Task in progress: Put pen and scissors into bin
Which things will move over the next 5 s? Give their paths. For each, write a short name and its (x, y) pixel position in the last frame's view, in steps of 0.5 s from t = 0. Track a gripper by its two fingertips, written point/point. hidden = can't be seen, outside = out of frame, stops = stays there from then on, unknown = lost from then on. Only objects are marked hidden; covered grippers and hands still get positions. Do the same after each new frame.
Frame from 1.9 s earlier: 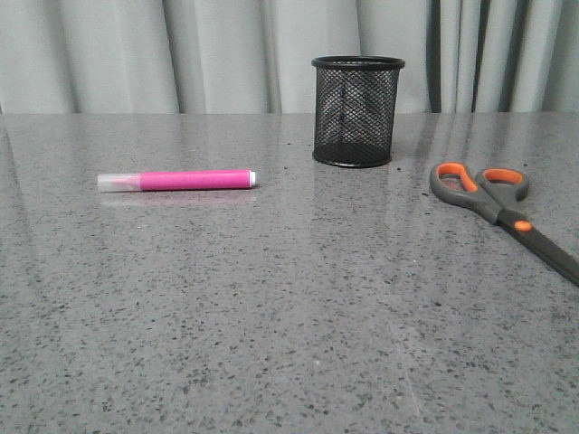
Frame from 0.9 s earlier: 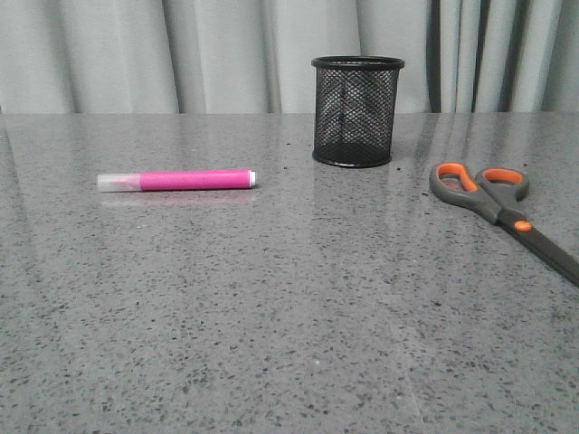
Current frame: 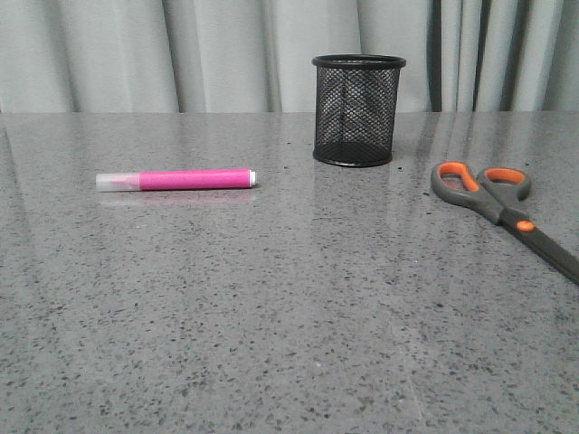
pink pen: (177, 181) (177, 181) (177, 181) (177, 181) (177, 181) (177, 181) (217, 90) (256, 0) (371, 10) (369, 60) (359, 97)
robot's left gripper: outside outside outside (5, 77)/(25, 82) (172, 136)/(169, 162) (206, 170)/(203, 192) (197, 183)/(197, 188) outside outside (403, 31)/(411, 31) (393, 14)/(420, 13)

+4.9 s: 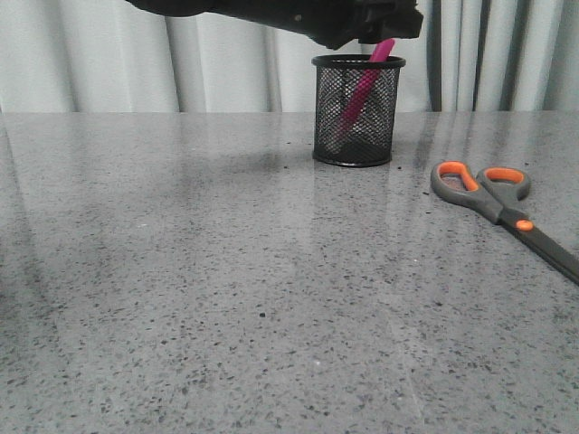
grey and orange scissors: (508, 213) (508, 213) (508, 213) (508, 213) (508, 213) (508, 213) (508, 213) (508, 212) (504, 207) (505, 108) (443, 25)
robot's left gripper: (398, 27)/(426, 27) outside outside outside outside outside outside outside stops
robot's right gripper: outside outside outside outside (563, 67)/outside (506, 141)/(561, 133) (473, 188)/(529, 180) (461, 213)/(516, 205) (470, 211)/(501, 206) (480, 140)/(505, 137) outside

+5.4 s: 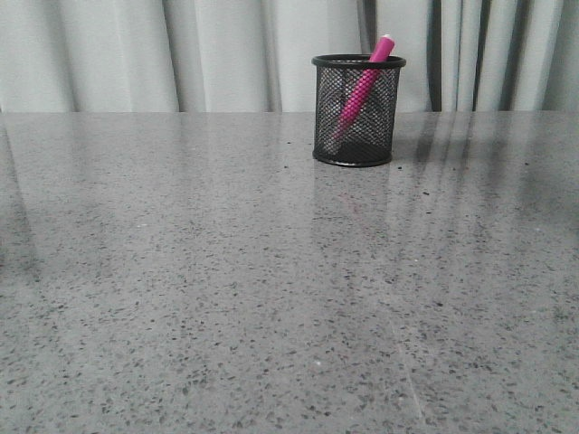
grey and orange scissors: (356, 0) (349, 30) (347, 59) (343, 67) stops
robot's right gripper: outside (324, 10)/(342, 11) (323, 31)/(345, 31) outside outside outside stops

